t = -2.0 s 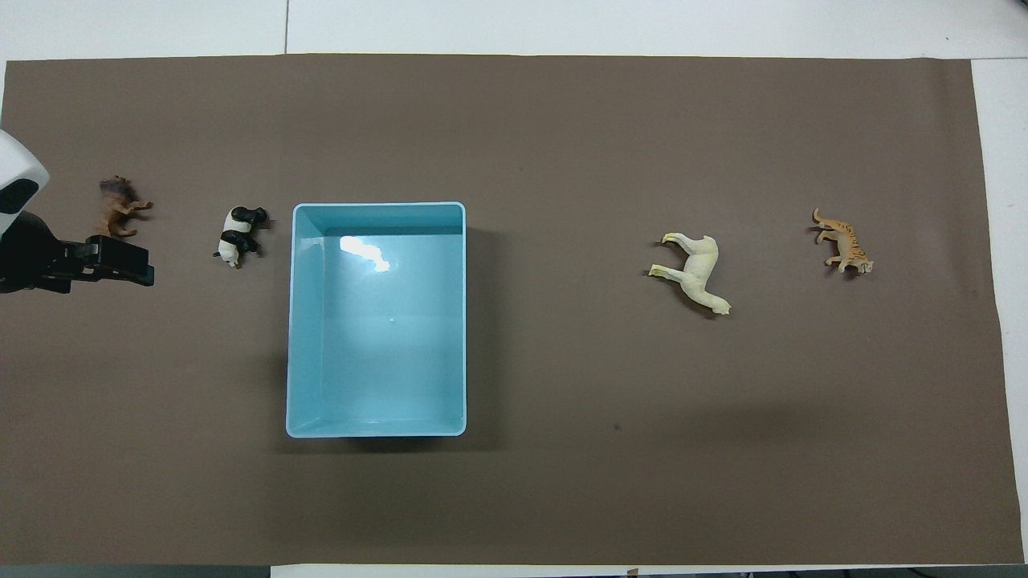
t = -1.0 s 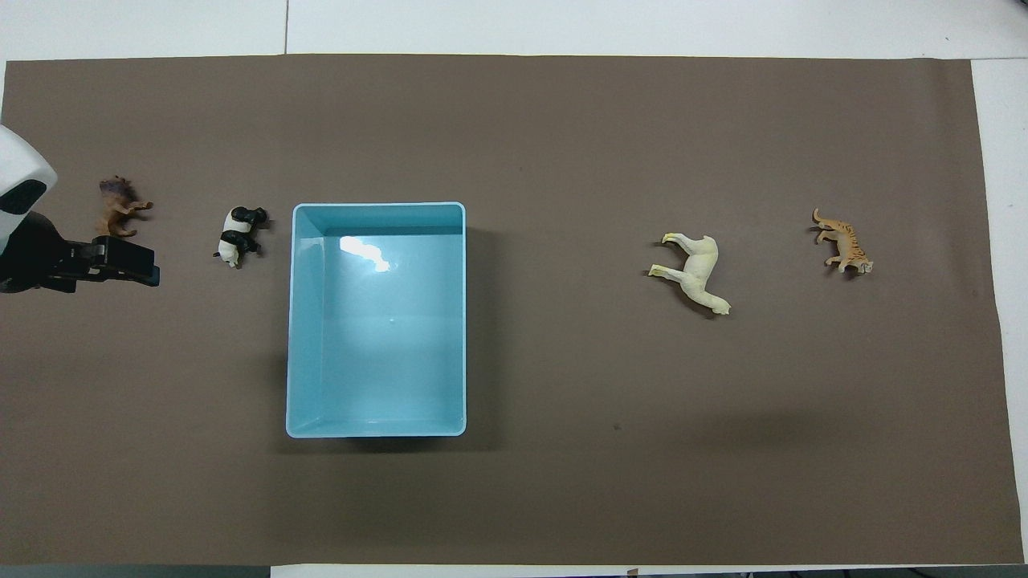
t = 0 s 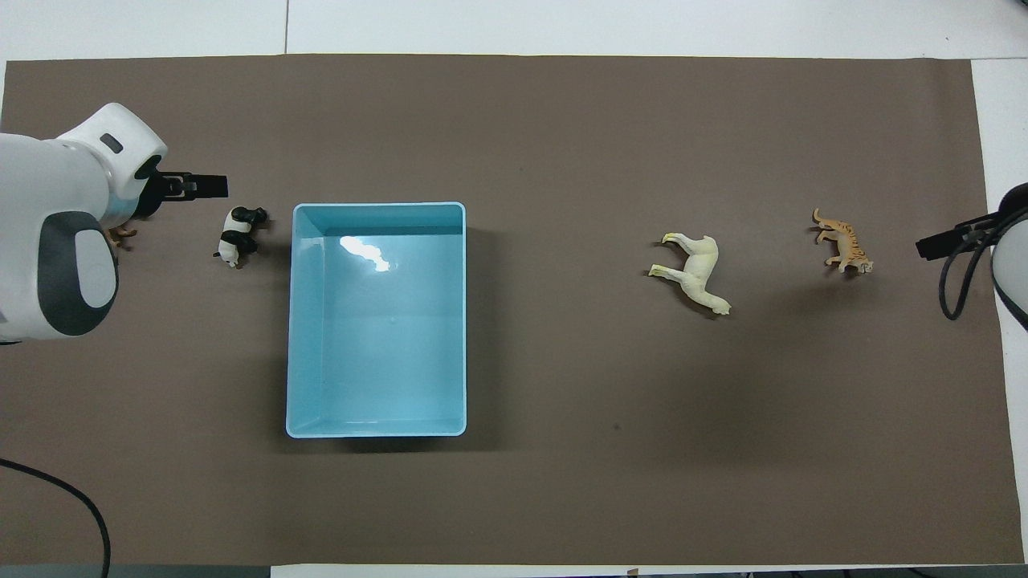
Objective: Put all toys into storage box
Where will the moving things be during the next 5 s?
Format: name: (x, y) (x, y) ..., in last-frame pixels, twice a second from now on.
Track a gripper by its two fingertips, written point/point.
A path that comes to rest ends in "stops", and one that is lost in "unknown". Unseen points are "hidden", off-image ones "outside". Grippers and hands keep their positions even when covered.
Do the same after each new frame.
black and white toy panda: (239, 234) (239, 234) (239, 234) (239, 234) (239, 234) (239, 234) (238, 233) (219, 217) (207, 204) (256, 222) (312, 239)
orange toy tiger: (843, 244) (843, 244) (843, 244) (843, 244) (846, 238) (851, 210) (728, 183) (501, 208) (394, 228) hidden (410, 322)
robot's left gripper: (218, 182)/(154, 182) (241, 191)/(180, 189) (257, 210)/(199, 206) (262, 212)/(204, 208) (259, 210)/(202, 205) (262, 218)/(206, 214) (255, 217)/(222, 215) (239, 201)/(207, 199) (245, 193)/(210, 193) (265, 201)/(229, 203) (385, 241)/(326, 253)
robot's right gripper: (983, 226)/(918, 247) (906, 214)/(850, 234) (871, 225)/(819, 243) (861, 242)/(815, 261) (852, 246)/(823, 257) (869, 216)/(836, 226) (769, 184)/(725, 183) (518, 229)/(474, 217) (395, 257)/(354, 239) (443, 257)/(383, 219) (684, 181)/(621, 153)

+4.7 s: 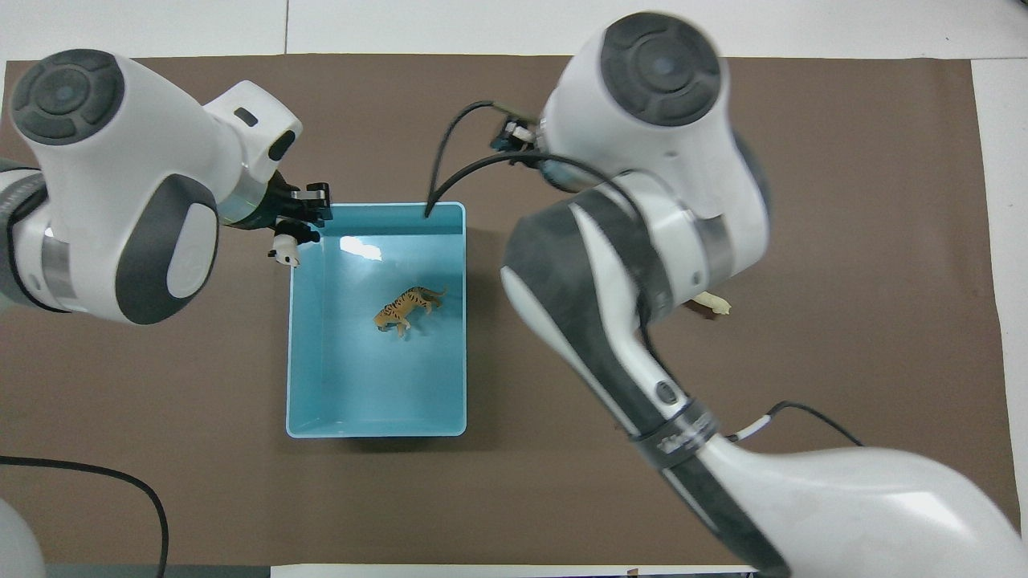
black and white toy panda: (291, 233) (331, 244) (360, 252) (360, 252) (360, 252) (360, 252) (360, 252) (357, 251) stops
orange toy tiger: (406, 310) (413, 333) (418, 350) (418, 350) (418, 350) (418, 350) hidden hidden hidden hidden (418, 350)
cream toy llama: (694, 271) (694, 271) (694, 271) (693, 271) (693, 269) (610, 235) (447, 246) (369, 274) (374, 291) stops
brown toy lion: hidden hidden (119, 214) (119, 214) (119, 214) (119, 214) (119, 214) (127, 210) (125, 204) (192, 204) (312, 210)
robot's left gripper: (314, 216)/(279, 220) (377, 241)/(309, 253) (175, 193)/(106, 189) (100, 197)/(32, 185) (119, 190)/(56, 179) (141, 213)/(82, 203) (144, 216)/(87, 207) (139, 213)/(105, 208) (135, 211)/(115, 209) (134, 177)/(111, 178) (314, 200)/(290, 207)
robot's right gripper: (578, 194)/(513, 160) (712, 207)/(654, 181) (734, 253)/(679, 234) (729, 268)/(675, 255) (704, 267)/(680, 261) (643, 226)/(639, 225) (417, 213)/(413, 210) (387, 273)/(358, 256) (419, 283)/(359, 247) (581, 198)/(521, 159) (819, 141)/(760, 96)

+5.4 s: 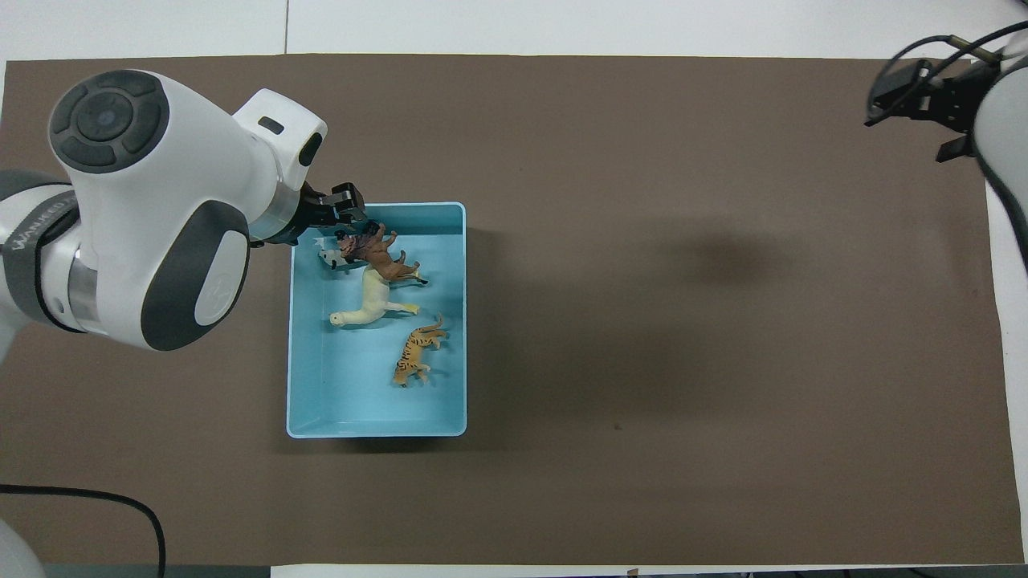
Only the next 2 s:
brown toy lion: (381, 255) (416, 262) stops
robot's left gripper: (346, 219)/(294, 233) (257, 195)/(185, 211) (88, 254)/(3, 265) (94, 268)/(7, 277) (101, 255)/(15, 264)
robot's right gripper: (940, 152)/(873, 121) outside/(1006, 170) outside outside outside

